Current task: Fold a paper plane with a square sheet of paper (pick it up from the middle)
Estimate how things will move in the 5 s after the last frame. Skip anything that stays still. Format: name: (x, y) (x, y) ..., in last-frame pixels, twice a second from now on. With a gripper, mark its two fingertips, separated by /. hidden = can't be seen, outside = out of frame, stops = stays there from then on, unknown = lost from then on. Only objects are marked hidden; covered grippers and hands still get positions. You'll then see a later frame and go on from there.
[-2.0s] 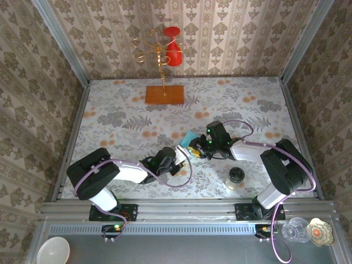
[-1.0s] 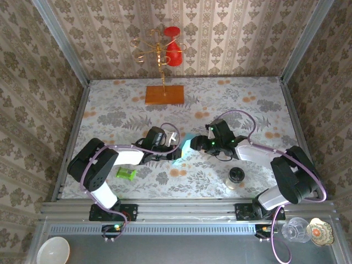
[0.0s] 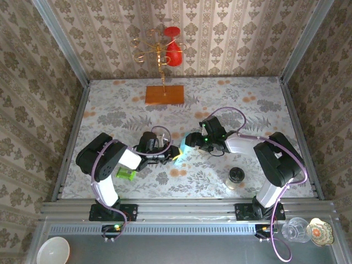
robot's left gripper: (182, 153)/(182, 153) (181, 152)/(181, 151) (180, 153)/(181, 152) (177, 154)/(179, 151) stops
robot's right gripper: (187, 142)/(198, 144) (186, 141)/(196, 143) (186, 142)/(197, 144) (186, 142)/(197, 143) (186, 142)/(197, 144) (186, 142)/(197, 143) (186, 142)/(196, 144) (182, 147)/(189, 149) (181, 148)/(190, 149) (181, 148)/(188, 149) (188, 147)/(189, 147)

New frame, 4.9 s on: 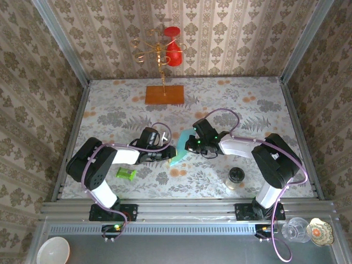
light blue paper sheet: (183, 146) (186, 144) (189, 140) (189, 146) (190, 150) (194, 151) (196, 151) (196, 150) (195, 150) (193, 152) (191, 154)
robot's left gripper: (175, 154)/(177, 153) (176, 150)/(181, 152) (179, 155)/(183, 160) (178, 154)/(180, 156) (180, 157)/(180, 158) (182, 160)/(182, 160) stops
robot's right gripper: (187, 147)/(188, 147) (190, 145)/(190, 145) (191, 142)/(192, 142) (192, 142)/(192, 142) (191, 142)/(196, 146) (197, 145)/(205, 152) (207, 142)/(217, 148) (202, 149)/(213, 152) (194, 149)/(205, 151) stops

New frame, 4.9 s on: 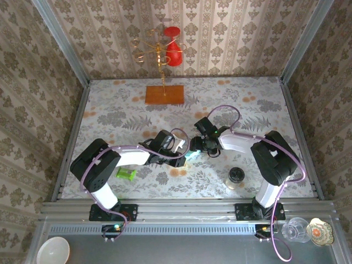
robot's left gripper: (183, 160)/(185, 162) (181, 156)/(186, 158) (182, 155)/(187, 157) (181, 156)/(185, 157) (181, 156)/(184, 157) (181, 156)/(184, 157) (181, 156)/(184, 157) (180, 156)/(183, 157) (179, 151)/(181, 151) (182, 156)/(183, 156) (182, 157)/(183, 157)
robot's right gripper: (194, 147)/(206, 149) (194, 148)/(206, 149) (194, 148)/(206, 149) (194, 147)/(206, 148) (196, 140)/(205, 143) (187, 143)/(191, 144) (190, 145)/(195, 147) (190, 146)/(194, 147) (188, 148)/(192, 149) stops

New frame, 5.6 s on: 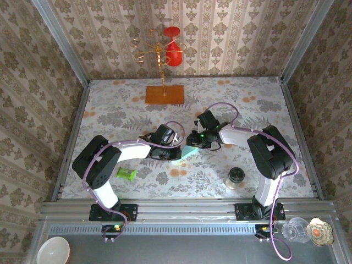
robot's left gripper: (180, 156)/(181, 156) (180, 157)/(180, 157) (184, 150)/(185, 150) (184, 154)/(185, 154) (184, 154)/(184, 154) (183, 154)/(184, 154) (183, 155)/(183, 155) (184, 152)/(184, 152) (183, 156)/(183, 156) (181, 161)/(181, 161) (180, 165)/(180, 165)
robot's right gripper: (189, 143)/(193, 144) (193, 143)/(197, 143) (193, 143)/(195, 143) (192, 143)/(195, 143) (191, 148)/(193, 148) (207, 138)/(209, 139) (193, 142)/(194, 143) (190, 148)/(191, 148) stops

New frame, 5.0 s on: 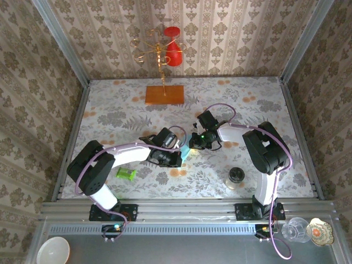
robot's left gripper: (180, 165)/(180, 165) (181, 168)/(181, 168) (180, 160)/(181, 160) (185, 157)/(185, 157) (184, 163)/(185, 163) (182, 167)/(183, 167) (182, 167)/(182, 167) (182, 159)/(183, 159) stops
robot's right gripper: (192, 147)/(192, 147) (192, 147)/(192, 147) (192, 147)/(193, 147) (192, 147)/(193, 147) (192, 147)/(193, 147) (192, 147)/(193, 147) (192, 147)/(193, 147) (192, 145)/(193, 145) (188, 145)/(189, 145) (186, 150)/(186, 150) (197, 137)/(198, 138)

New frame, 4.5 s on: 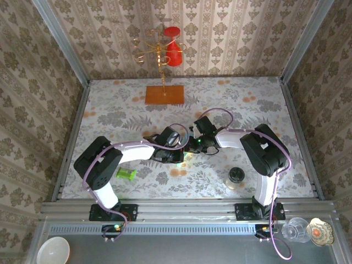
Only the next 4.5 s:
light blue paper sheet: (186, 149) (188, 146) (189, 145) (187, 149) (185, 151) (184, 149) (184, 147) (183, 146) (177, 150) (176, 150)
robot's left gripper: (182, 160)/(182, 160) (180, 161)/(181, 161) (180, 158)/(182, 158) (152, 151)/(162, 148) (141, 157)/(155, 153) (140, 158)/(155, 154) (140, 158)/(155, 154) (141, 153)/(153, 146) (150, 155)/(160, 149) (161, 153)/(168, 149)
robot's right gripper: (186, 150)/(186, 150) (198, 137)/(199, 137) (208, 128)/(212, 129) (196, 138)/(207, 139) (182, 143)/(195, 143) (189, 145)/(200, 145) (195, 146)/(199, 147) (184, 138)/(184, 138) (179, 148)/(180, 148) (182, 146)/(182, 146)

